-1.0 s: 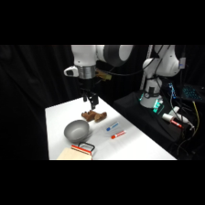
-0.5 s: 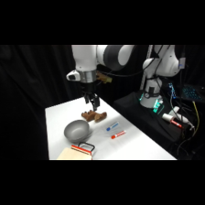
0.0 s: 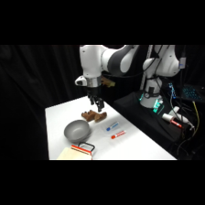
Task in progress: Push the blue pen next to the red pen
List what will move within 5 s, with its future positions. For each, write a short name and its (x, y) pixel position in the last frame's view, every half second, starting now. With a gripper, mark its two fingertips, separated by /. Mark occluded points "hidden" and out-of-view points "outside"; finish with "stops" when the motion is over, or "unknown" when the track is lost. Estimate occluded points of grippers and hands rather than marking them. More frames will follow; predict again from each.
blue marker pen: (113, 126) (113, 126) (113, 126) (113, 126) (113, 126) (113, 126) (114, 128) (118, 131) (121, 135) stops
red marker pen: (119, 135) (119, 135) (119, 135) (119, 135) (119, 135) (119, 135) (120, 136) (121, 137) (123, 139) stops
black robot gripper: (93, 104)/(100, 111) (99, 105)/(105, 112) (103, 106)/(110, 112) (103, 108)/(109, 114) (105, 113)/(111, 120) (106, 116)/(112, 123) (108, 120)/(115, 126) (112, 123)/(119, 131) (115, 127)/(123, 135) (114, 124)/(120, 132) (109, 115)/(116, 124)

